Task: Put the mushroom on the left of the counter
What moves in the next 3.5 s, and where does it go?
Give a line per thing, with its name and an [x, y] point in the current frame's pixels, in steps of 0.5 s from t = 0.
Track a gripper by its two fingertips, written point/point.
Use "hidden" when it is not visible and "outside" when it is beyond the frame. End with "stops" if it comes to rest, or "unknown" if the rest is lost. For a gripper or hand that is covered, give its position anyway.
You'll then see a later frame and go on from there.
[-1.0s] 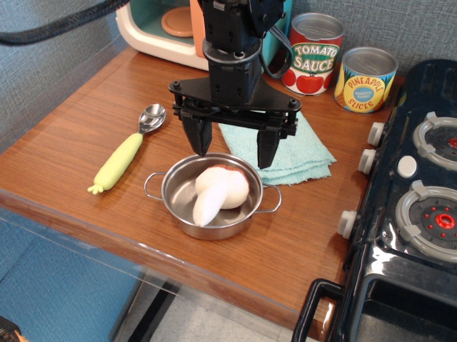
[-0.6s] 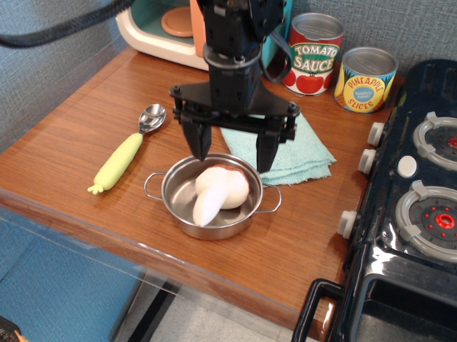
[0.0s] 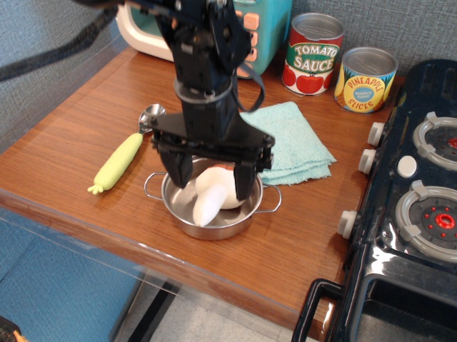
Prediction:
white toy mushroom: [220, 193] [218, 195] [207, 195] [173, 159] [96, 125] [49, 137] [36, 159] [36, 159]
steel pot: [212, 196] [209, 200] [201, 211] stops
black robot gripper: [181, 187]/[243, 199] [184, 222]/[236, 234] [186, 220]/[213, 229] [148, 181]/[176, 191] [63, 141]/[91, 152] [15, 154]/[42, 164] [4, 162]/[41, 167] [1, 147]/[35, 159]

